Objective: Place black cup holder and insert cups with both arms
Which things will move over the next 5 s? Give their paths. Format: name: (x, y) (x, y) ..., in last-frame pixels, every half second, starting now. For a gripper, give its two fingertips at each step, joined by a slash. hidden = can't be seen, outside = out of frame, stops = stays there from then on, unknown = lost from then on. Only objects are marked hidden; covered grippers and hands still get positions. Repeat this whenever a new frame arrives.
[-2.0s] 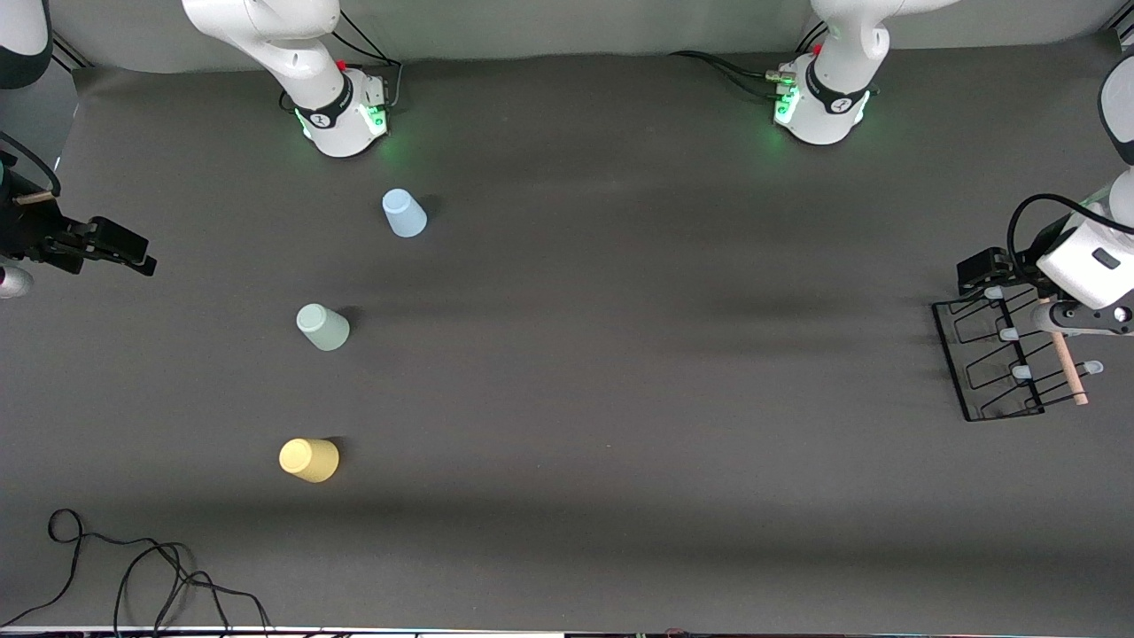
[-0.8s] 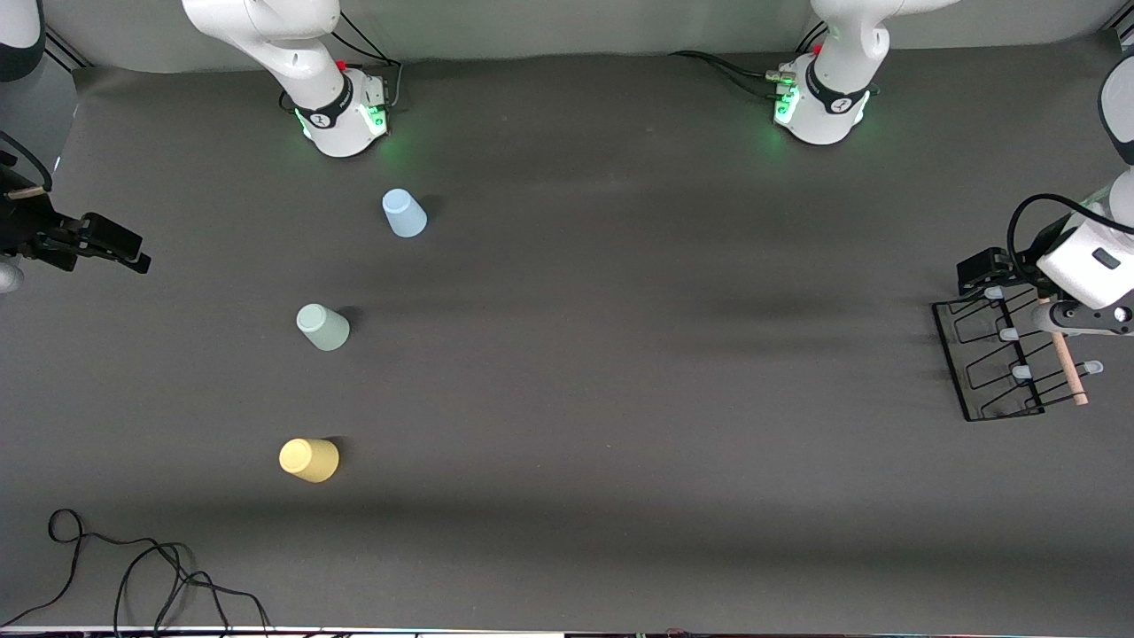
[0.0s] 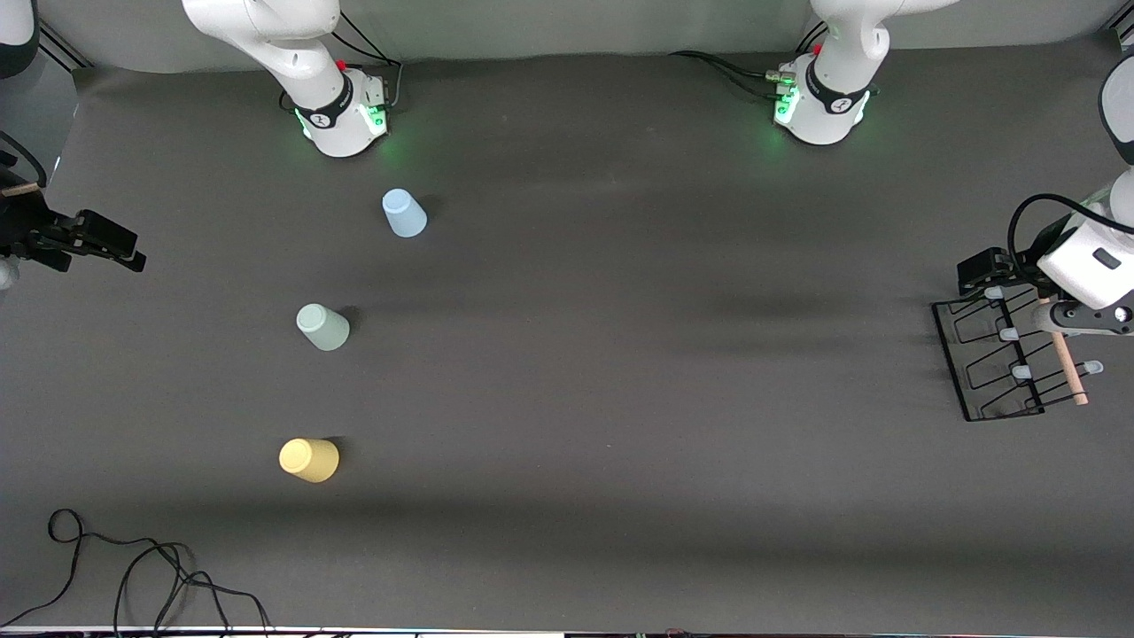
robot's left gripper: (962, 287)/(1034, 289) (963, 287)/(1034, 289) (963, 287)/(1034, 289) (963, 287)/(1034, 289) (963, 287)/(1035, 289) (964, 287)/(1035, 289) (965, 287)/(1036, 289) (965, 287)/(1036, 289) (965, 287)/(1036, 289) (983, 286)/(1054, 288) (1040, 287)/(1105, 290)
robot's right gripper: (72, 265)/(140, 266) (67, 264)/(136, 265) (67, 264)/(136, 265) (84, 279)/(150, 279) (91, 292)/(157, 292) stops

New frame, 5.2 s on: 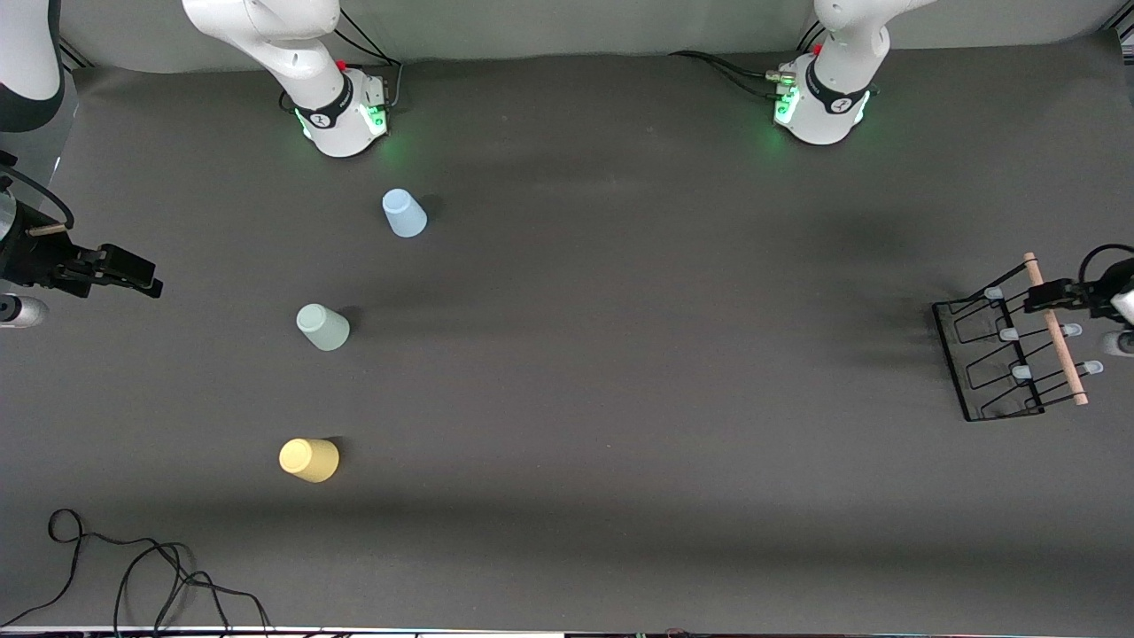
black wire cup holder with wooden handle: (1014, 346) (1008, 346) (977, 349) (945, 351) (844, 351) (665, 336) (572, 314) (555, 308) stops
robot's left gripper: (1024, 304)/(1084, 308) (1015, 310)/(1047, 313) (1034, 312)/(1044, 313) (1012, 315)/(1021, 316) (866, 325)/(875, 324) (654, 297)/(663, 295) (546, 272)/(557, 271) (565, 300)/(616, 293) (790, 283)/(861, 281) (980, 289)/(1053, 288) (938, 280)/(1007, 281)
robot's right gripper: (92, 291)/(157, 291) (92, 291)/(158, 291) (92, 291)/(158, 291) (93, 291)/(159, 291) (94, 291)/(159, 291) (92, 290)/(158, 290) (106, 248)/(173, 245) (167, 212)/(226, 209) (237, 278)/(286, 275) (282, 319)/(327, 316) (301, 327)/(338, 324)

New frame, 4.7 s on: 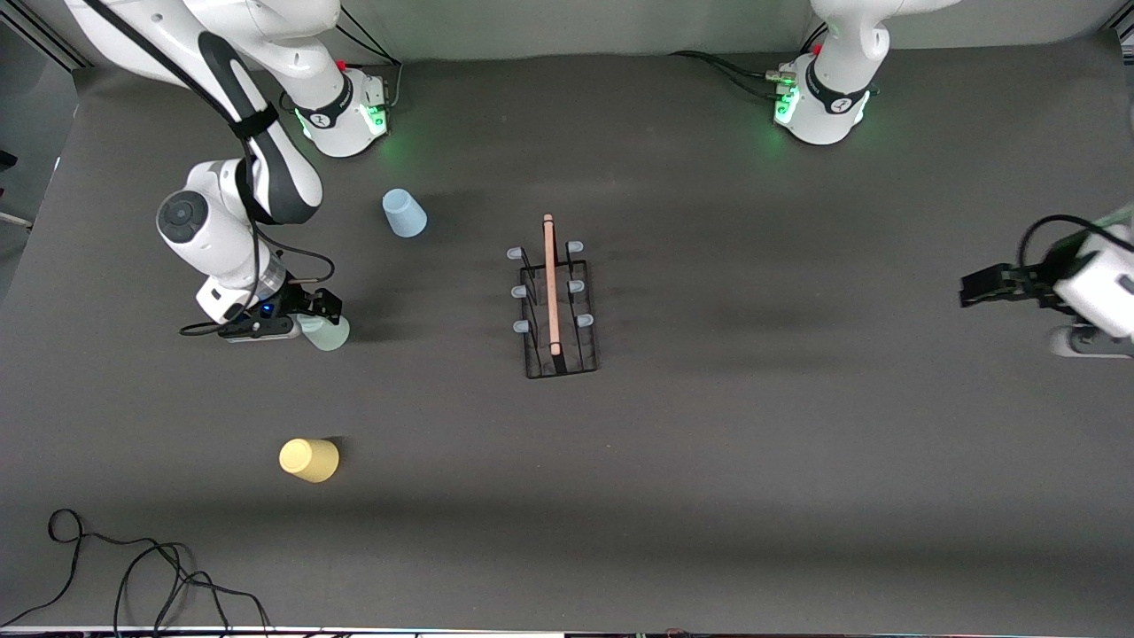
pale green cup: (323, 326) (320, 331) (282, 299) (324, 248) (457, 217) (508, 238) (518, 255) stops
robot's left gripper: (965, 297)/(1036, 297) (948, 275)/(1019, 277) stops
robot's right gripper: (290, 324)/(334, 320) (302, 330)/(333, 328) (253, 299)/(289, 296) (274, 242)/(314, 249) (447, 195)/(477, 218) (492, 221)/(517, 245) (498, 238)/(520, 261) (496, 235)/(528, 269) (403, 234)/(447, 272) (211, 347)/(268, 359) (189, 437)/(247, 436)

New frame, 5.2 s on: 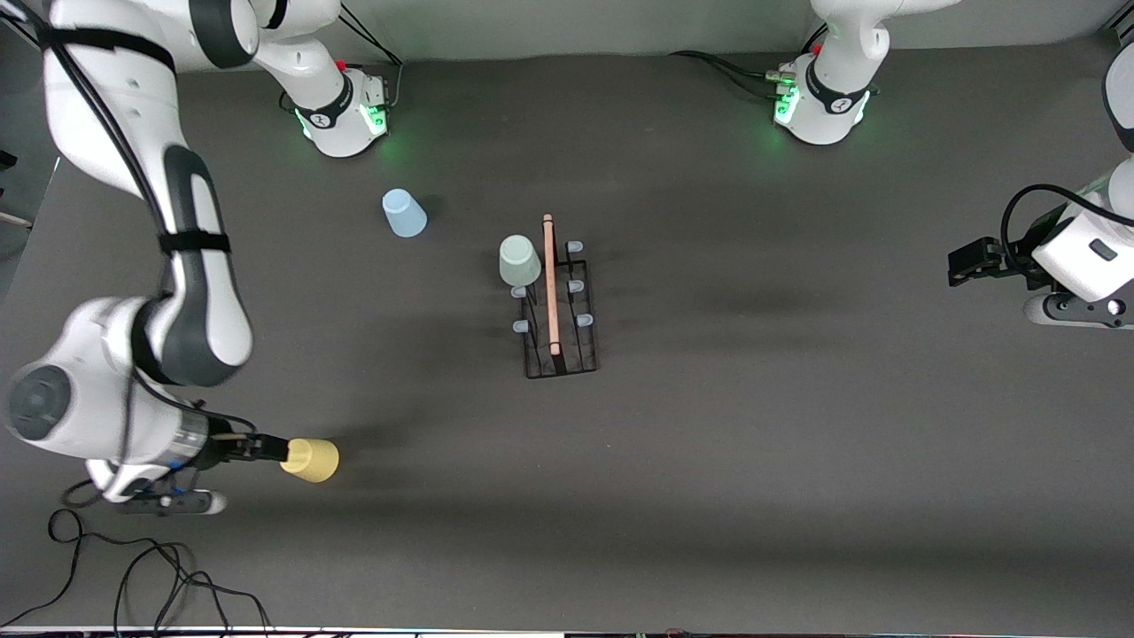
yellow cup: (308, 459) (307, 461) (305, 462) (261, 425) (319, 354) (462, 306) (507, 312) (510, 327) (521, 333) stops
robot's right gripper: (231, 455)/(283, 455) (269, 459)/(317, 460) (288, 458)/(321, 459) (227, 420)/(268, 418) (289, 347)/(328, 360) (453, 279)/(482, 306) (491, 291)/(516, 318) (494, 308)/(517, 334) (509, 315)/(533, 342) (483, 296)/(517, 338) (380, 244)/(433, 278)

